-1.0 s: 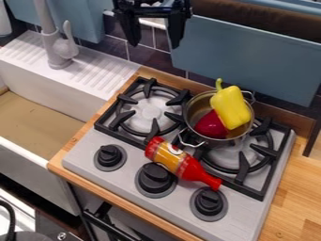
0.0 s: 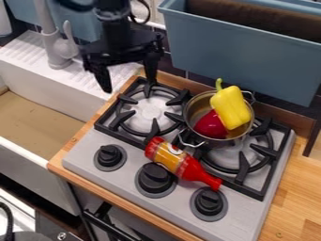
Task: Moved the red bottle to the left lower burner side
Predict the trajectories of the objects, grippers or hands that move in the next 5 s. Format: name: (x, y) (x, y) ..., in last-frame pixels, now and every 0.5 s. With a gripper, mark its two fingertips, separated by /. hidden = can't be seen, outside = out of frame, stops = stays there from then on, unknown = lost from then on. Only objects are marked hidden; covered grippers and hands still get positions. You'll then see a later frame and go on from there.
red sauce bottle: (180, 163) (180, 163) (180, 163) (180, 163) (180, 163) (181, 163) (182, 163) (179, 162) (167, 157) (148, 147) (134, 134)
black gripper: (108, 92)/(151, 83) (116, 115)/(152, 97) (126, 138)/(156, 113) (136, 154)/(161, 126) (142, 163)/(164, 135) (149, 166)/(166, 141) (151, 166)/(168, 143) (148, 163)/(166, 143) (135, 157)/(155, 137) (117, 147)/(138, 128) (105, 134)/(124, 115)

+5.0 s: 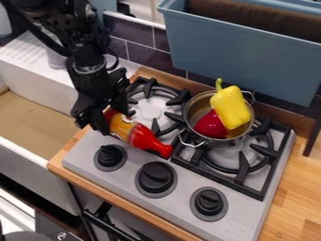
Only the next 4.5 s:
red sauce bottle: (134, 134) (135, 135) (137, 138) (137, 142) (138, 147) stops
black gripper: (105, 134)/(124, 115) (105, 137)/(124, 118) (108, 142)/(125, 122) (107, 144)/(129, 123) (110, 142)/(134, 118) (107, 129)/(133, 106) (107, 109)/(133, 86) (110, 92)/(140, 70) (117, 73)/(159, 59) (115, 59)/(159, 49)

